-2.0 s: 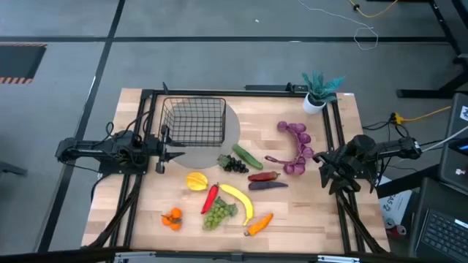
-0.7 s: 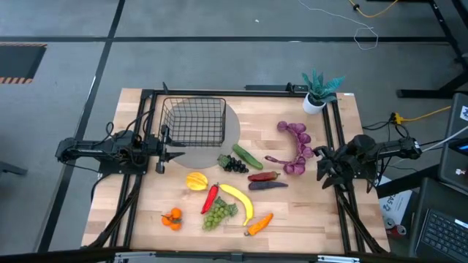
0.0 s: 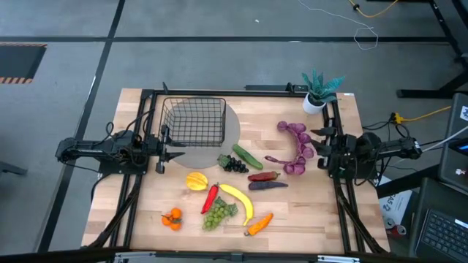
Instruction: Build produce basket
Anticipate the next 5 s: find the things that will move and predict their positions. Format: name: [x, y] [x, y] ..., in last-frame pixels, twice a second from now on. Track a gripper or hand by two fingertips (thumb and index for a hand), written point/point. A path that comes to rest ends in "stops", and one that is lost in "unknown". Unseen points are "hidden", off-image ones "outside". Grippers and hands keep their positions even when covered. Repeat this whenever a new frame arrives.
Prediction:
robot's left gripper: [186, 147]/[185, 153] [186, 147]/[185, 153] [185, 146]/[185, 152] [183, 139]/[182, 145] [177, 126]/[178, 131] [176, 130]/[176, 136] [179, 122]/[179, 131] [180, 120]/[181, 130] [186, 122]/[188, 131] stops
robot's right gripper: [310, 139]/[311, 131] [301, 139]/[302, 131] [293, 140]/[293, 138] [305, 114]/[305, 113] [300, 110]/[308, 100] [296, 109]/[304, 98] [292, 139]/[290, 125] [283, 134]/[284, 121] [256, 136]/[260, 125] [248, 159]/[251, 150] [249, 164]/[253, 156]

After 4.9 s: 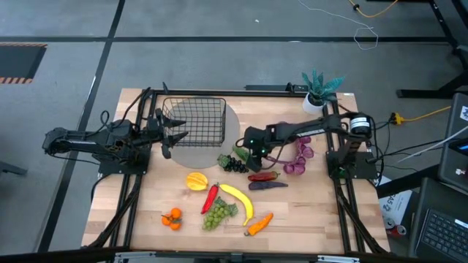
green cucumber: [247, 157] [247, 152] [244, 128] [230, 88] [208, 103] [201, 120] [207, 132] [212, 129] stops
robot's right gripper: [249, 165]/[253, 157] [250, 157]/[254, 152] [253, 131]/[255, 127] [227, 94]/[230, 90] [206, 112]/[208, 108] [201, 117]/[203, 111] [206, 115]/[209, 107] [239, 120]/[242, 112] [250, 149]/[253, 141] [277, 171]/[280, 161] [270, 180]/[271, 170]

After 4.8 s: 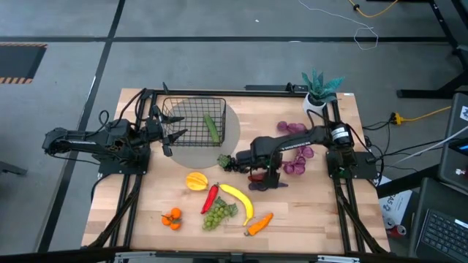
dark red chili pepper: [264, 177] [264, 177] [263, 175] [260, 172] [259, 171] [258, 167] [257, 151] [237, 107] [205, 104] [200, 111] [200, 113]
robot's right gripper: [277, 177]/[278, 167] [271, 179]/[271, 169] [271, 182]/[272, 173] [265, 179]/[265, 170] [261, 176]/[261, 167] [265, 174]/[266, 169] [269, 155]/[269, 149] [241, 109]/[244, 103] [202, 109]/[204, 104] [198, 117]/[200, 113] [198, 120]/[200, 115]

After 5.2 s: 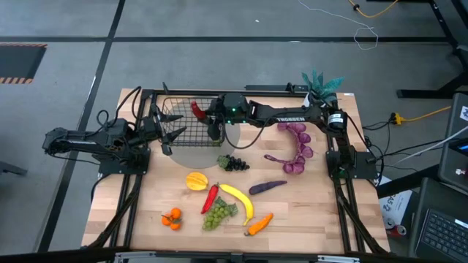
dark red chili pepper: [200, 113] [199, 121] [198, 127] stops
robot's right gripper: [198, 119]/[200, 113] [196, 119]/[198, 110] [195, 119]/[199, 109] [217, 119]/[221, 109] [258, 117]/[263, 106] [268, 136]/[273, 125] [262, 159]/[264, 149] [260, 179]/[260, 168] [262, 192]/[262, 180] [264, 196]/[265, 185] [264, 191]/[266, 180]

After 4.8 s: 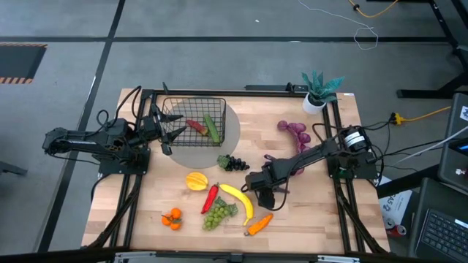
dark purple carrot: [268, 187] [270, 185] [267, 179] [245, 144] [219, 107] [197, 115] [193, 123] [190, 126] [189, 127] [187, 123] [186, 123]
robot's right gripper: [264, 195]/[266, 184] [263, 185]/[266, 176] [259, 177]/[262, 173] [239, 139]/[242, 134] [214, 102]/[218, 98] [187, 118]/[190, 114] [184, 127]/[186, 123] [182, 129]/[185, 123] [184, 124]/[186, 118] [184, 120]/[186, 112] [184, 118]/[187, 111]

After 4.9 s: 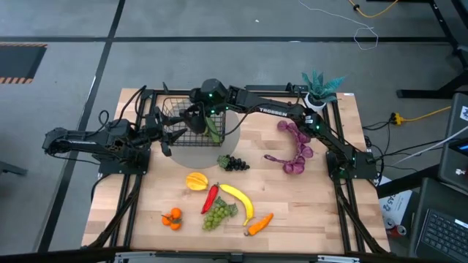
hand on the right: outside outside outside [32, 207]/[37, 213] [72, 134]/[75, 142] [107, 48]/[109, 57] outside outside outside outside outside
robot's left gripper: [185, 119]/[187, 128] [185, 119]/[187, 128] [185, 119]/[187, 128] [186, 123]/[188, 133] [196, 140]/[196, 150] [188, 151]/[189, 161] [188, 155]/[189, 165] [189, 154]/[189, 164] [194, 167]/[192, 177] [195, 176]/[192, 185] [197, 173]/[195, 183]
robot's right gripper: [184, 118]/[186, 111] [183, 114]/[187, 105] [192, 114]/[198, 104] [241, 121]/[247, 111] [250, 139]/[253, 127] [251, 154]/[252, 141] [260, 165]/[259, 150] [279, 145]/[285, 133] [259, 162]/[263, 150] stops

